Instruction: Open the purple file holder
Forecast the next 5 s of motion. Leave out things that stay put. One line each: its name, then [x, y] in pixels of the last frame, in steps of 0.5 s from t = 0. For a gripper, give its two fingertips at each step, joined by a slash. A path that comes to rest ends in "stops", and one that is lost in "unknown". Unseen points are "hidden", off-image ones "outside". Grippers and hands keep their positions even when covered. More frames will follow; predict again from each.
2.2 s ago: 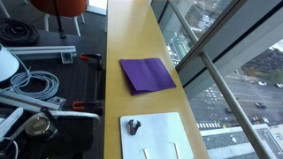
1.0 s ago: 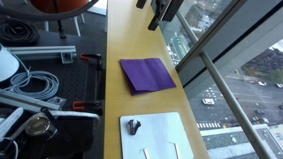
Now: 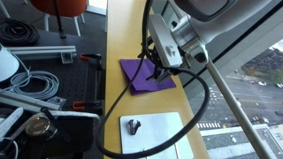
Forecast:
purple file holder: [147, 75] [147, 75] [147, 75] [147, 75] [147, 75] [148, 76] [149, 79] [151, 81] [153, 78] [156, 77] [161, 78]
gripper: [148, 80]/[140, 60] [147, 89]/[141, 70] [146, 94]/[141, 76] [142, 93]/[138, 76] [141, 92]/[138, 79] [141, 89]/[140, 85] [149, 79]/[149, 78] [163, 70]/[163, 70] [178, 79]/[178, 79] [172, 74]/[172, 74] [177, 60]/[177, 60]

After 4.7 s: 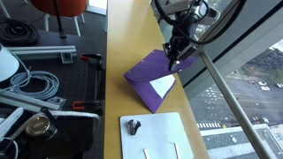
purple file holder: [157, 77] [163, 78] [168, 78] [170, 76] [166, 73] [161, 70] [159, 76] [158, 80] [157, 80] [154, 82] [153, 82]
gripper: [172, 71]/[172, 71] [177, 55]/[176, 55] [173, 49]/[173, 50] [165, 53]/[165, 53] [151, 42]/[151, 42] [144, 39]/[144, 39] [138, 40]/[138, 40] [135, 41]/[135, 41] [134, 40]/[133, 40] [136, 37]/[128, 39] [140, 33]/[127, 32]

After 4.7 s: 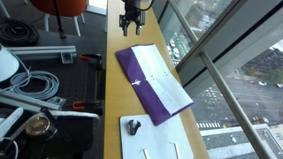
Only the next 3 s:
gripper: [138, 35]/[127, 36] [142, 32]/[130, 28] [150, 32]/[139, 22] [161, 27]/[146, 15] [163, 23]/[146, 9] stops

